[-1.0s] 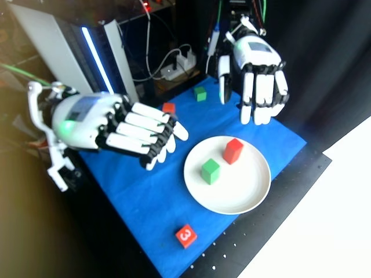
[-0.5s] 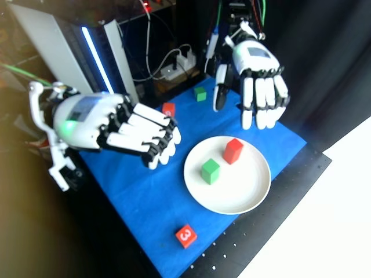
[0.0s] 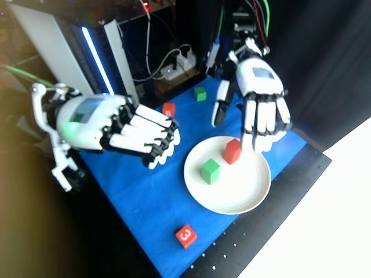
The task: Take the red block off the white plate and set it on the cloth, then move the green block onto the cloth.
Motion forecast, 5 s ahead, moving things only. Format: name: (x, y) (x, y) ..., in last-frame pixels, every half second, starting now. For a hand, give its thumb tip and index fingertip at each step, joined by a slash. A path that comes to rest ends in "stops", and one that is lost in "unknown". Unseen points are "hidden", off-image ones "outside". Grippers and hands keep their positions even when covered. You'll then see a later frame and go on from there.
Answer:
red rectangular block: (233, 151) (233, 151) (232, 149) (230, 131) (226, 118) (219, 116) (213, 114) (210, 113) (215, 114) (219, 115) (221, 116)
left robot hand: (154, 131)/(177, 143) (155, 133)/(179, 146) (155, 133)/(177, 145) (155, 133)/(177, 145) (155, 133)/(177, 144) (155, 133)/(177, 144) (155, 133)/(177, 144) (160, 135)/(183, 147) (174, 141)/(198, 152) (189, 147)/(213, 158) (198, 155)/(222, 165)
right robot hand: (215, 125)/(246, 150) (216, 137)/(242, 162) (228, 142)/(239, 159) (226, 121)/(232, 135) (220, 107)/(226, 120) (209, 102)/(221, 117) (198, 96)/(215, 114) (194, 92)/(217, 110) (200, 89)/(230, 105) (206, 86)/(243, 100) (208, 85)/(247, 99)

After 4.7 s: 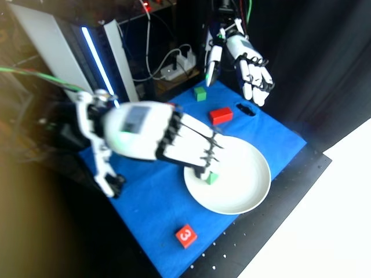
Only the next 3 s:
green block: (210, 171) hidden hidden hidden hidden (182, 129) (166, 130)
left robot hand: (194, 149)/(219, 160) (200, 158)/(224, 169) (204, 165)/(223, 175) (202, 159)/(219, 169) (193, 137)/(212, 146) (176, 124)/(195, 131) (158, 123)/(175, 129)

